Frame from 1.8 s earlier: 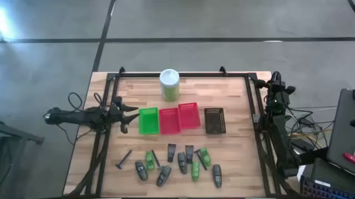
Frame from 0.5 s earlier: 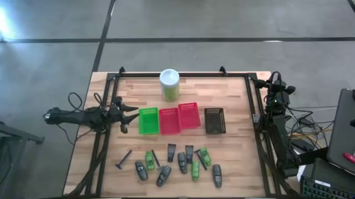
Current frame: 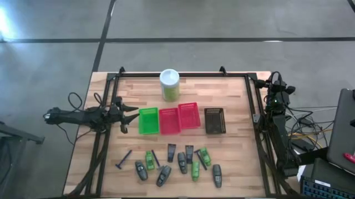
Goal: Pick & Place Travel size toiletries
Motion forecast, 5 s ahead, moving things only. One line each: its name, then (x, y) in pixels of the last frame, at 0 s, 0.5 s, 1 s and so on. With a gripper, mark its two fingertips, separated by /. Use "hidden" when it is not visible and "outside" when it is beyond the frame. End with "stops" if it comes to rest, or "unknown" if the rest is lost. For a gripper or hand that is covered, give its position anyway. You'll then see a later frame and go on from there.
robot's right gripper: (272, 72)/(279, 74) (272, 72)/(279, 74) (240, 88)/(241, 84) (243, 78)/(244, 75) (211, 90)/(210, 89) (201, 86)/(201, 85) (202, 87)/(201, 87) (216, 118)/(220, 115) (223, 139)/(230, 135) (218, 166)/(227, 161) (210, 176)/(222, 172)

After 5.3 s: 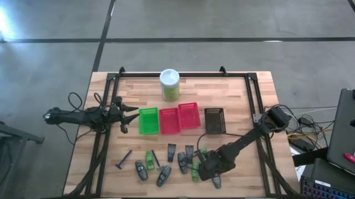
dark grey toiletry bottle: (216, 177) (220, 171) (224, 166) (217, 130) (214, 123) stops
robot's left gripper: (139, 109)/(140, 114) (139, 109)/(140, 115) (139, 109)/(140, 115) (139, 109)/(140, 115) (139, 109)/(140, 115) (139, 109)/(140, 115) (139, 109)/(140, 114) (133, 101)/(132, 103) (130, 94)/(129, 95) (136, 116)/(138, 118) (138, 145)/(139, 149)
robot's right gripper: (208, 179)/(219, 174) (215, 176)/(222, 172) (217, 160)/(223, 157) (209, 123)/(215, 122) (209, 119)/(216, 117) (206, 115)/(215, 113) stops

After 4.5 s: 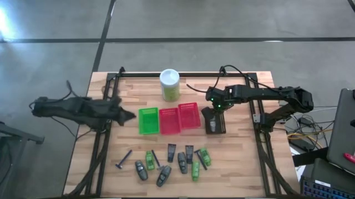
dark grey toiletry bottle: (141, 170) (141, 170) (141, 170) (141, 170) (142, 171) (142, 172) (144, 172) (143, 169) (145, 151) (151, 119) (169, 107)
robot's left gripper: (136, 116)/(138, 118) (138, 145)/(139, 149) (136, 160)/(132, 165) (143, 156)/(135, 165) (143, 161)/(135, 169) (145, 166)/(137, 174) (146, 167)/(139, 175) (144, 165)/(139, 172) (142, 150)/(140, 157) (149, 116)/(152, 123) (166, 103)/(169, 110)
robot's right gripper: (205, 117)/(214, 112) (205, 118)/(213, 112) (205, 118)/(212, 113) (204, 119)/(213, 114) (204, 119)/(213, 115) (205, 119)/(212, 115) (205, 119)/(214, 115) (205, 119)/(212, 114) (196, 115)/(204, 111) (187, 110)/(193, 109) (185, 108)/(192, 106)

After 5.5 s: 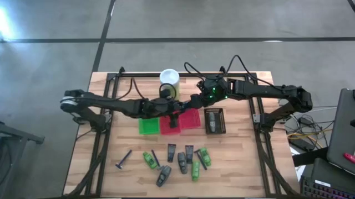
dark grey toiletry bottle: (182, 106) (185, 105) (185, 105) (186, 105) (190, 106) (201, 111) (212, 117) (219, 121) stops
robot's left gripper: (183, 102)/(185, 109) (184, 101)/(186, 108) (184, 100)/(186, 108) (185, 101)/(187, 108) (183, 100)/(186, 110) (169, 99)/(173, 110) (167, 98)/(172, 109) (165, 98)/(170, 108) (165, 97)/(169, 107) (160, 101)/(164, 111) (154, 120)/(158, 130)
robot's right gripper: (185, 107)/(191, 106) (186, 108)/(192, 107) (186, 107)/(192, 107) (186, 106)/(191, 106) (188, 107)/(192, 106) (213, 118)/(218, 116) (217, 124)/(223, 121) (215, 121)/(221, 116) (211, 116)/(218, 109) (209, 116)/(216, 110) (213, 122)/(221, 116)

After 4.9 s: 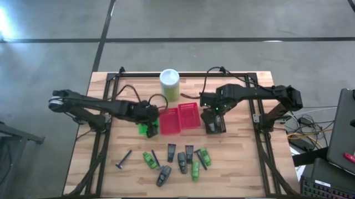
dark grey toiletry bottle: (164, 176) (164, 176) (164, 176) (164, 176) (164, 176) (163, 174) (165, 161) (166, 148) (173, 136) (175, 131) (180, 125)
robot's left gripper: (155, 116)/(159, 125) (153, 148)/(155, 159) (161, 174)/(166, 184) (159, 177)/(166, 187) (158, 176)/(166, 185) (159, 172)/(166, 180) (159, 171)/(164, 178) (160, 147)/(164, 155) (169, 129)/(172, 137) (172, 124)/(176, 133) (177, 120)/(180, 128)
robot's right gripper: (211, 120)/(219, 114) (220, 124)/(227, 114) (224, 122)/(231, 113) (228, 121)/(235, 114) (225, 122)/(232, 114) (225, 122)/(231, 114) (222, 128)/(227, 121) (200, 133)/(201, 129) (190, 130)/(193, 125) (186, 130)/(189, 124) (184, 130)/(188, 124)

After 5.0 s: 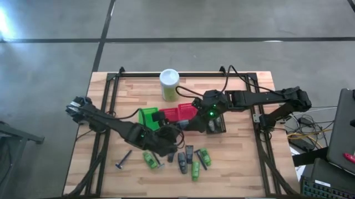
dark grey toiletry bottle: (180, 125) (181, 125) (181, 125) (181, 124) (183, 124) (204, 119) (214, 119) (215, 121) (215, 121) (215, 121) hidden
robot's left gripper: (177, 120)/(180, 128) (179, 120)/(183, 128) (179, 119)/(183, 128) (180, 119)/(183, 127) (178, 119)/(182, 130) (166, 120)/(170, 130) (163, 123)/(168, 133) (162, 123)/(167, 133) (162, 122)/(167, 132) (161, 118)/(167, 128) (162, 118)/(167, 128)
robot's right gripper: (184, 130)/(188, 124) (183, 129)/(186, 124) (183, 129)/(186, 125) (182, 127)/(185, 124) (184, 126)/(188, 124) (209, 119)/(213, 114) (218, 120)/(221, 116) (217, 123)/(220, 118) (212, 111)/(217, 107) (214, 113)/(220, 110) (208, 120)/(215, 118)

